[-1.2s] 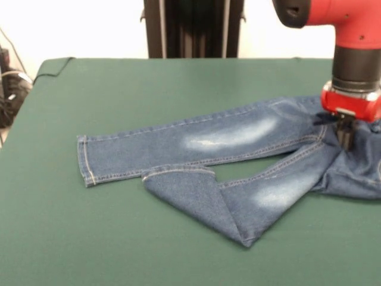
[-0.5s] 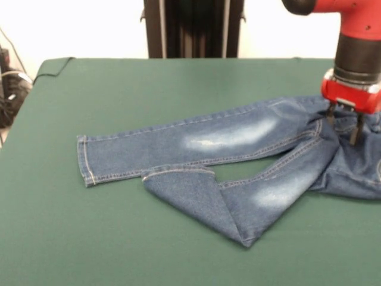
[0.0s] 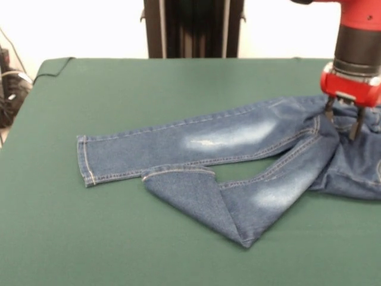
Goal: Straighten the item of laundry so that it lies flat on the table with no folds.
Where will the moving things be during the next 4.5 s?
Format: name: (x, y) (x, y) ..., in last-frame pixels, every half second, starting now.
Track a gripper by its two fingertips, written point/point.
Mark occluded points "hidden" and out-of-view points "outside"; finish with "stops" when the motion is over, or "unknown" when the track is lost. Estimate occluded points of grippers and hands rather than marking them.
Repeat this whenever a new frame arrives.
red gripper with black fingers: (329, 127)/(352, 140) (312, 94)/(339, 106) (295, 83)/(323, 95) (265, 94)/(291, 107) (232, 107)/(256, 119) (215, 114)/(237, 127) (212, 118)/(233, 130) (210, 119)/(232, 131) (208, 120)/(231, 130) (207, 120)/(231, 128)

